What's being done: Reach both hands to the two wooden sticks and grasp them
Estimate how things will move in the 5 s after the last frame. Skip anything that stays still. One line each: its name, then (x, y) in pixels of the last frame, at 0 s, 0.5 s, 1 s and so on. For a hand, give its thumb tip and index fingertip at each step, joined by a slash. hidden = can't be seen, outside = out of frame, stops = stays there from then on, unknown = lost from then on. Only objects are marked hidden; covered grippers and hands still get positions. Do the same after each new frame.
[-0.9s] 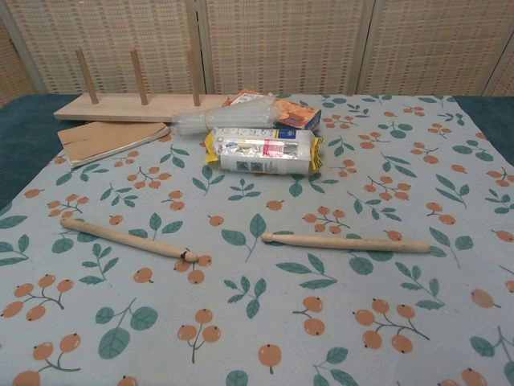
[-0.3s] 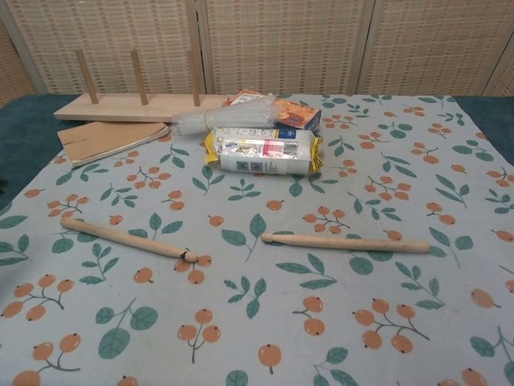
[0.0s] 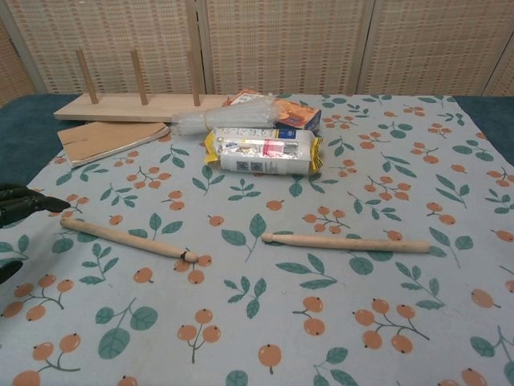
wooden drumstick with black mark: (129, 240) (129, 240) (124, 244) (121, 226) (106, 198) (86, 190) (79, 188) (79, 189) (81, 191) (81, 188) (80, 185)
plain wooden drumstick: (346, 243) (346, 243) (346, 243) (346, 243) (346, 243) (346, 243) (352, 250) (360, 257) (365, 260) (365, 250) (365, 243)
left robot hand: (22, 264)/(70, 205) (83, 252)/(119, 220) (96, 247)/(110, 233) (94, 231)/(103, 220) (82, 207)/(89, 195) (64, 199)/(71, 187) (58, 196)/(65, 185) (57, 197)/(64, 186) (58, 198)/(65, 188) (58, 195)/(65, 184) (58, 193)/(65, 182)
right robot hand: outside outside outside outside (478, 234)/(434, 171) (421, 246)/(386, 207) (389, 258)/(372, 242) (394, 260)/(381, 254) (409, 273)/(380, 252) (409, 268)/(387, 248) (407, 262)/(393, 244)

